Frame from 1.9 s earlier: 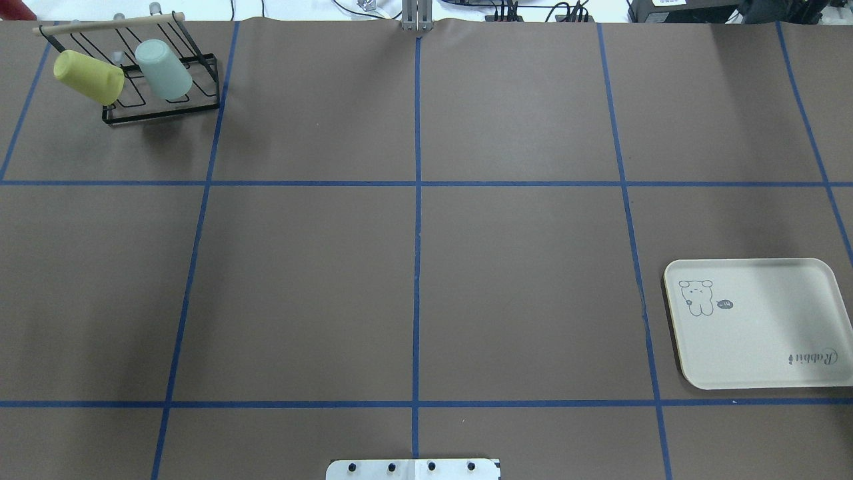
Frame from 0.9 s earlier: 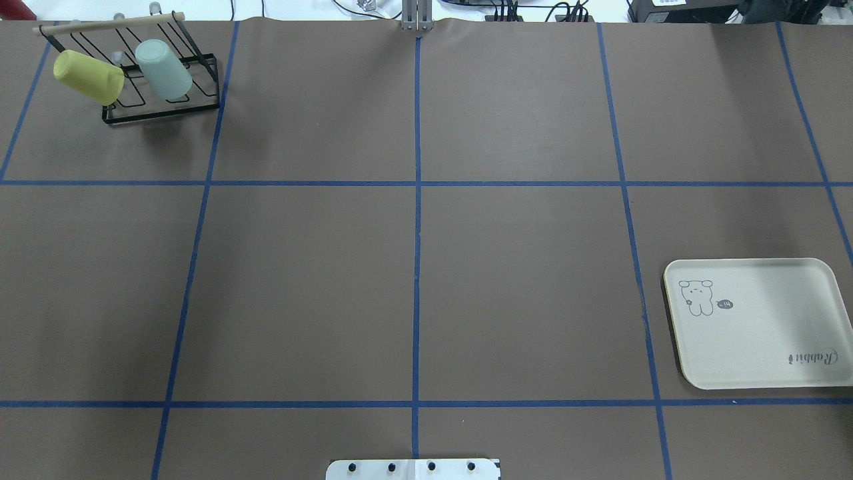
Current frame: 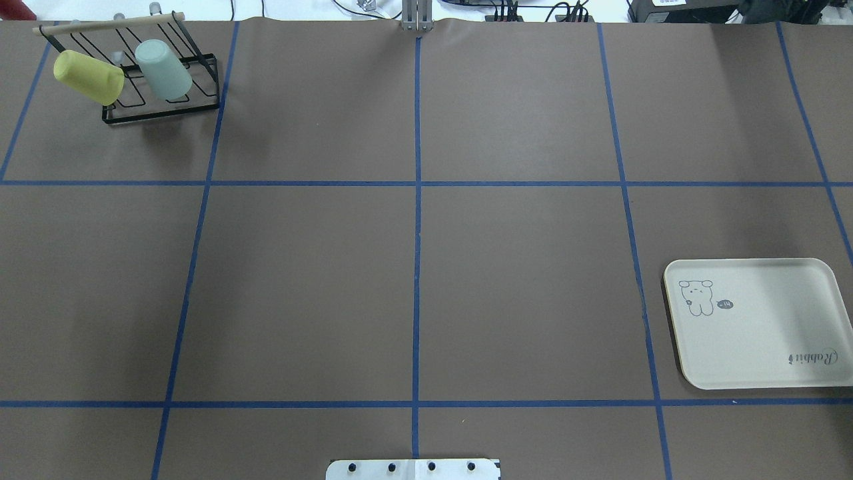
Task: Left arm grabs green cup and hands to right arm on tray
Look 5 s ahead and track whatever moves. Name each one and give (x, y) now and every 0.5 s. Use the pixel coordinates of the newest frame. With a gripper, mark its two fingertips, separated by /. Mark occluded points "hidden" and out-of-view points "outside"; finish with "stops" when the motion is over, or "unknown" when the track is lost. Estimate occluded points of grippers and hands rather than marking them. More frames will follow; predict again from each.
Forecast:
robot's left gripper: outside outside/(33, 150) (90, 117)/(145, 119) (129, 94)/(182, 97) (134, 82)/(186, 87) (132, 79)/(184, 83) (136, 70)/(187, 76) (134, 69)/(184, 74) (133, 62)/(183, 68) (132, 58)/(181, 64) (137, 55)/(177, 60)

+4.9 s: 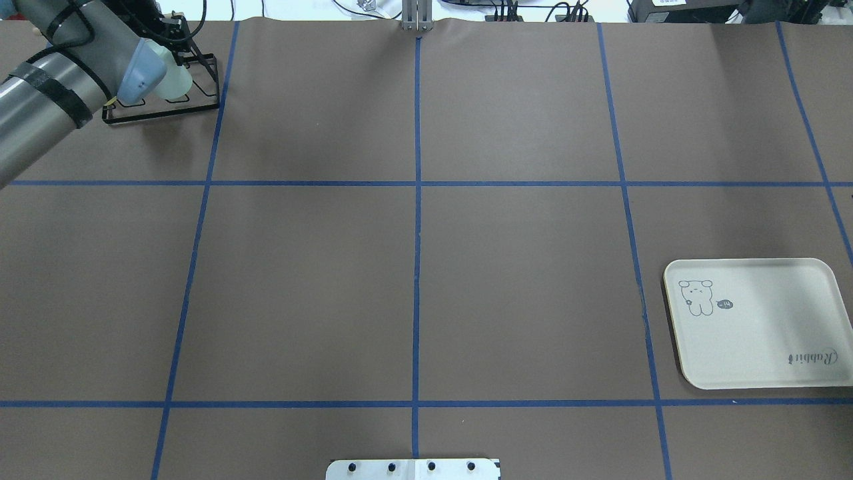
pale green cup: (164, 68) (154, 49) (159, 38) (201, 48) (243, 59) (330, 87) (388, 99) (396, 102) (401, 109) (388, 121) (392, 138)
robot's left gripper: (135, 56)/(180, 61) (128, 39)/(164, 44) (114, 14)/(154, 19) (116, 3)/(161, 7) (215, 49)/(257, 42) (309, 83)/(347, 65) (356, 104)/(388, 74) (367, 112)/(392, 72) (375, 126)/(394, 79) (356, 149)/(365, 98) (375, 164)/(379, 111)
robot's right gripper: outside outside (852, 200)/outside (821, 194)/outside (779, 172)/(826, 163) (708, 171)/(753, 168) (649, 165)/(690, 176) (593, 172)/(627, 190) (568, 167)/(593, 198) (551, 161)/(565, 202) (522, 168)/(520, 217)

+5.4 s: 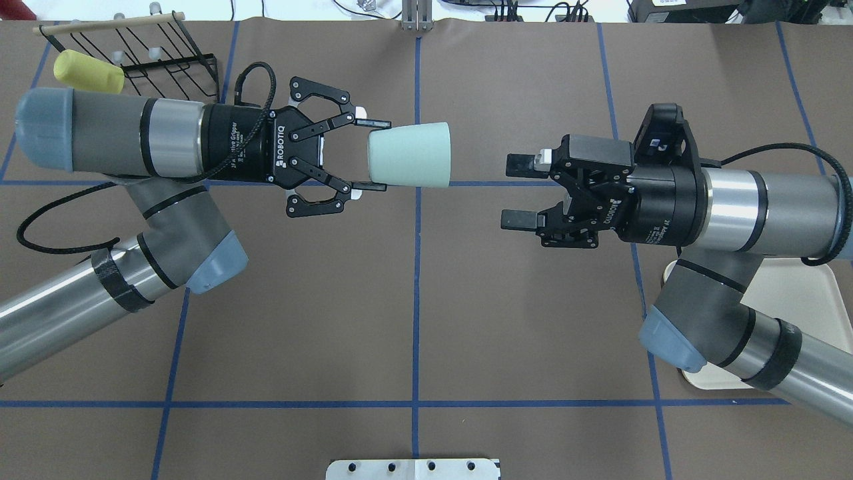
pale green cup: (409, 155) (417, 167) (413, 177) (423, 183) (445, 183) (455, 192) (458, 196) (457, 194) (484, 182) (530, 172) (586, 169)
robot's left gripper: (388, 183)/(392, 129) (396, 197)/(400, 140) (384, 212)/(389, 151) (397, 217)/(403, 152) (418, 218)/(424, 152) (425, 225)/(432, 159) (430, 230)/(436, 165) (408, 248)/(418, 153) (355, 245)/(367, 154) (319, 207)/(339, 129) (280, 170)/(308, 104)
robot's right gripper: (505, 169)/(501, 217) (492, 175)/(488, 217) (482, 185)/(481, 224) (472, 187)/(472, 224) (463, 190)/(463, 224) (458, 208)/(458, 215) (460, 211)/(460, 214) (467, 212)/(467, 214) (490, 198)/(489, 200) (539, 182)/(539, 184) (601, 182)/(601, 183)

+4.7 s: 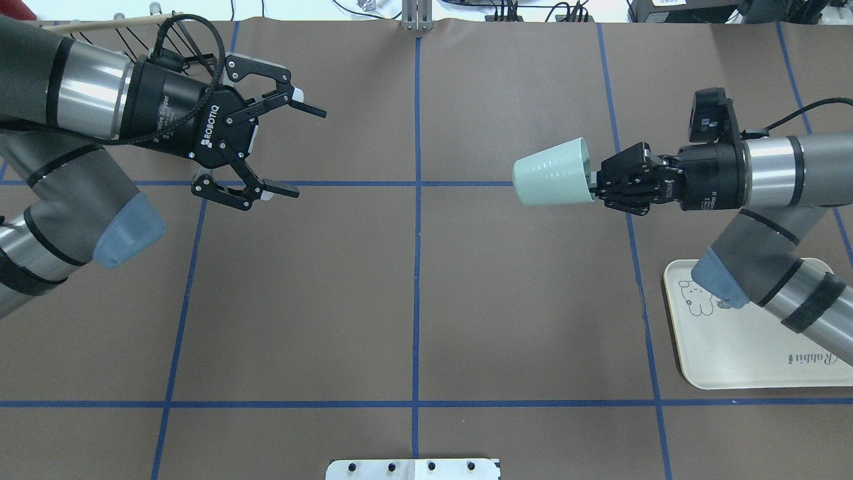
pale green cup: (553, 173) (610, 165) (670, 185) (725, 218) (758, 253) (786, 289) (789, 310) (781, 316) stops
robot's left gripper: (302, 190)/(326, 118) (260, 153)/(288, 90) (199, 127)/(233, 75) (148, 114)/(191, 75) (112, 114)/(166, 86) (107, 115)/(163, 88) (108, 115)/(164, 89) (110, 114)/(166, 87) (111, 114)/(167, 88) (106, 120)/(162, 97) (14, 157)/(74, 151)
robot's right gripper: (564, 186)/(565, 187) (627, 175)/(627, 176) (686, 193)/(687, 194) (742, 220)/(744, 220) (808, 277)/(810, 277) (820, 296)/(822, 295) (805, 306)/(807, 306) (796, 310)/(797, 309) (784, 311)/(811, 304) (800, 286)/(843, 277) (833, 251)/outside

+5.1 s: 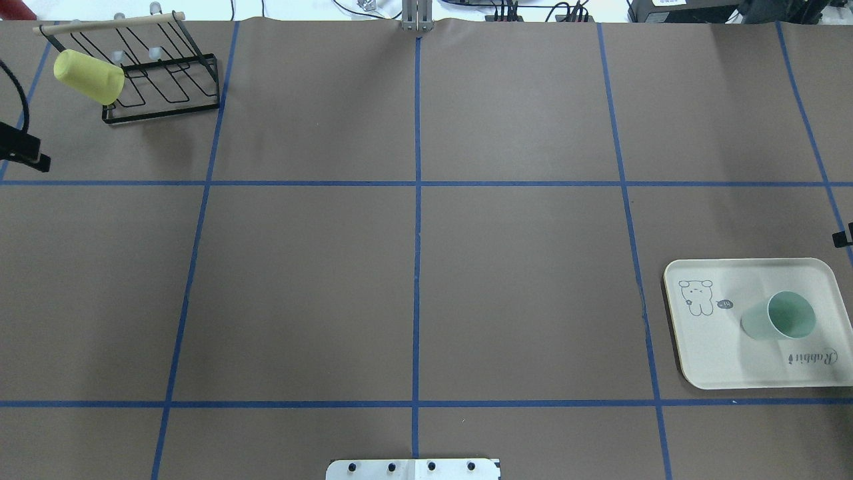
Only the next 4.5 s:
robot's left gripper: outside/(44, 166) outside outside outside outside outside outside outside outside outside
robot's right gripper: (838, 240)/outside outside outside outside outside outside outside outside outside outside

